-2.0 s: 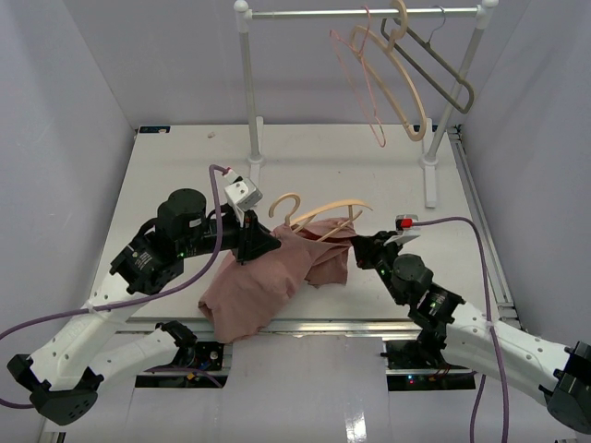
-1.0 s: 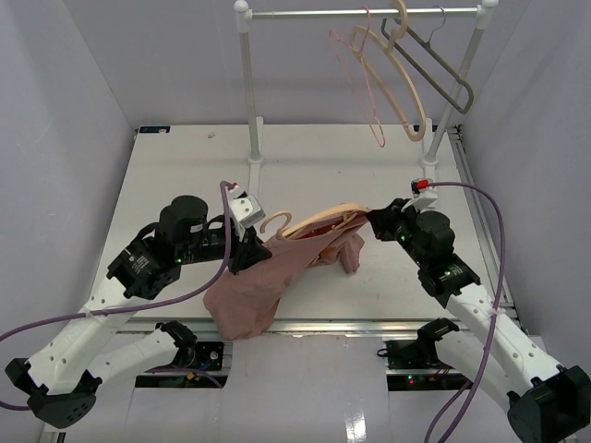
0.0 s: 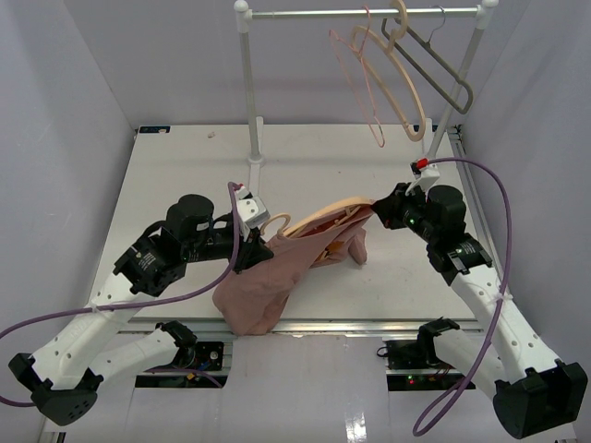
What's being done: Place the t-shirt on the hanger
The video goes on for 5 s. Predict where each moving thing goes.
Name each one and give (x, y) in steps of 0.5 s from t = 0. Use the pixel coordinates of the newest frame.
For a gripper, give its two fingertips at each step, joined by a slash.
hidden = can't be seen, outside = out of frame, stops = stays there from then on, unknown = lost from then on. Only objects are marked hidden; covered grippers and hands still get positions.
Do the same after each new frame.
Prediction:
pink t-shirt: (284, 266) (287, 265) (291, 263) (295, 261) (299, 260) (298, 264) (301, 277) (303, 279) (324, 276) (332, 270) (331, 266)
wooden hanger: (295, 238) (297, 238) (301, 236) (305, 233) (306, 232) (307, 234) (317, 253) (319, 257) (334, 248) (344, 240) (348, 238)
robot's left gripper: (272, 250)/(273, 253) (275, 252)/(277, 255) (274, 247)/(275, 250) (278, 243)/(280, 246) (280, 238)/(282, 241) (279, 243)/(280, 246) (291, 264)/(292, 267) (295, 268)/(296, 271) (286, 230)/(295, 246) (247, 228)/(261, 241) (272, 241)/(285, 249)
robot's right gripper: (374, 203)/(374, 203) (369, 205)/(369, 205) (377, 200)/(377, 200) (383, 196)/(383, 196) (385, 190)/(385, 190) (359, 193)/(359, 193) (323, 235)/(331, 221) (300, 243)/(304, 230) (315, 226)/(315, 226) (336, 200)/(336, 200) (344, 205)/(344, 205)

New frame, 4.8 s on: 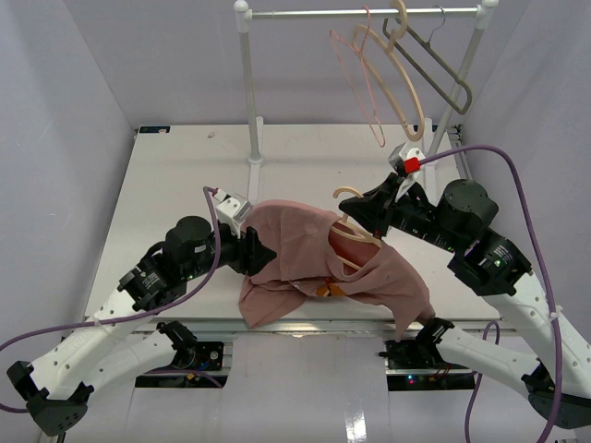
pink t-shirt: (331, 266) (331, 266) (332, 274) (334, 277) (335, 271) (336, 264) (334, 263) (320, 247) (296, 242) (290, 244) (289, 243)
wooden hanger: (347, 236) (350, 240) (348, 248) (350, 253) (343, 238) (333, 221) (330, 213) (317, 184) (289, 180) (278, 190) (276, 188)
robot's left gripper: (262, 243)/(276, 252) (288, 246)/(289, 247) (274, 229)/(274, 229) (261, 219)/(261, 219) (239, 182)/(258, 189) (241, 189)/(260, 205) (270, 203)/(285, 223) (264, 200)/(286, 215) (255, 204)/(279, 215) (264, 218)/(286, 225) (269, 216)/(289, 221)
robot's right gripper: (340, 203)/(340, 203) (344, 207)/(344, 207) (343, 220)/(343, 220) (344, 230)/(344, 230) (334, 187)/(334, 187) (323, 194)/(323, 193) (323, 204)/(323, 204) (323, 141)/(324, 141) (282, 144)/(282, 144) stops

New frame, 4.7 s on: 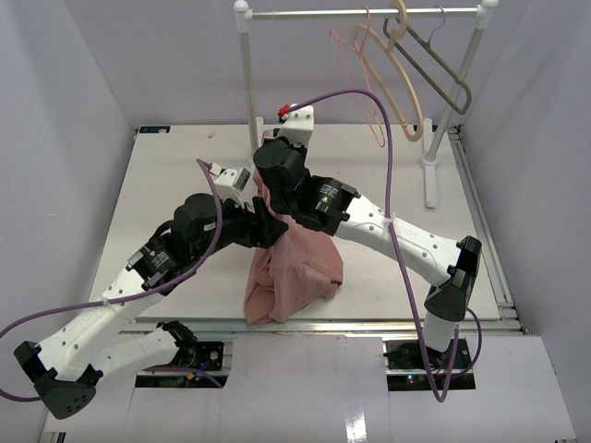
pink t-shirt: (291, 243) (289, 243) (287, 244) (287, 240) (287, 236) (277, 181) (273, 163) (275, 140) (271, 166) (272, 171) (272, 148)
wooden hanger: (278, 187) (274, 189) (273, 190) (278, 182) (284, 173) (290, 109) (280, 86) (278, 59) (283, 83) (284, 85) (273, 60)
robot's left gripper: (265, 219)/(287, 224) (273, 219)/(281, 221) (273, 224)/(277, 224) (280, 227)/(283, 228) (286, 215)/(289, 216) (298, 146)/(302, 146) (291, 119)/(295, 118) (290, 104)/(294, 104) (272, 115)/(276, 115) (286, 119)/(289, 119) (274, 86)/(277, 85)
robot's right gripper: (280, 145)/(280, 145) (278, 150)/(278, 150) (277, 155)/(280, 156) (280, 148)/(312, 152) (309, 150)/(345, 147) (413, 199)/(437, 193) (398, 225)/(421, 216) (400, 227)/(424, 218) (395, 227)/(419, 218) (394, 231)/(418, 221) (394, 238)/(418, 228)

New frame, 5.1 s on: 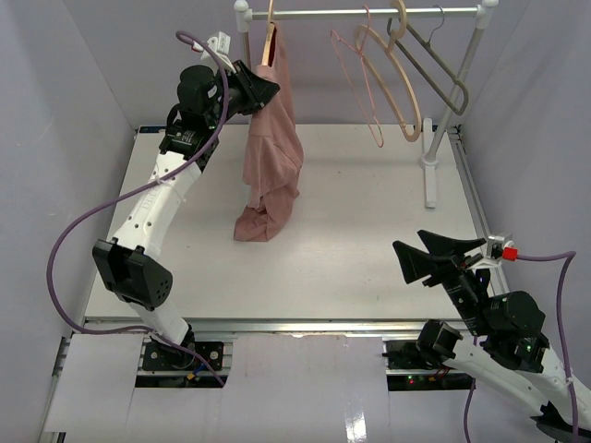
robot's left gripper: (275, 86)/(278, 86) (281, 88)/(283, 87) (261, 90)/(280, 89) (234, 143)/(253, 145) (243, 172)/(258, 174) (257, 142)/(267, 146) (267, 151)/(267, 151) (264, 153)/(264, 153) (258, 156)/(258, 156) (252, 157)/(255, 158) (227, 143)/(254, 146)
robot's right gripper: (395, 240)/(418, 230) (395, 241)/(419, 230) (395, 240)/(419, 230) (373, 237)/(401, 230) (356, 241)/(385, 232) stops

